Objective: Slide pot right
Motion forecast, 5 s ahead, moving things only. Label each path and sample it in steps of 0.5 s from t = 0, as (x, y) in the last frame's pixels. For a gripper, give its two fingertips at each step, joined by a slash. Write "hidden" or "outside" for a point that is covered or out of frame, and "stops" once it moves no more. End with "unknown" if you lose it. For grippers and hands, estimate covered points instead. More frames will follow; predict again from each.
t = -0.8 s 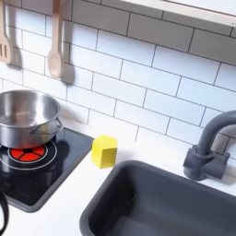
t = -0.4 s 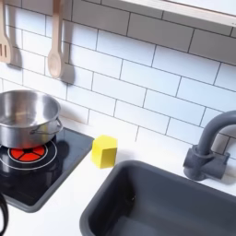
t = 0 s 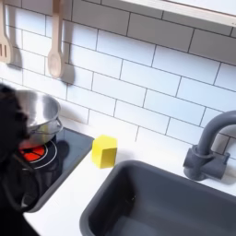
gripper: outside (10, 202)/(53, 219) (31, 167)/(68, 181) (38, 146)/(71, 159) (35, 130)/(66, 141) (29, 114)/(58, 125) (20, 99)/(48, 108) (6, 96)/(34, 105) (5, 100)/(32, 108) (7, 105)/(33, 114) (7, 107)/(33, 116)

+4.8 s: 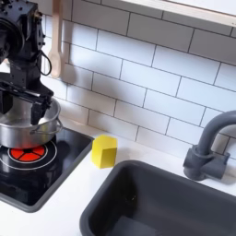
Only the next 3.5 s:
steel pot: (25, 119) (26, 121) (29, 124) (33, 130) (38, 136) (43, 140) (46, 144) (48, 147)
gripper: (7, 107)/(33, 115) (9, 112)/(35, 121) (13, 124)/(38, 133) (21, 129)/(45, 139) (27, 134)/(52, 144) (33, 140)/(58, 151) (35, 140)/(61, 152) (37, 124)/(64, 136)

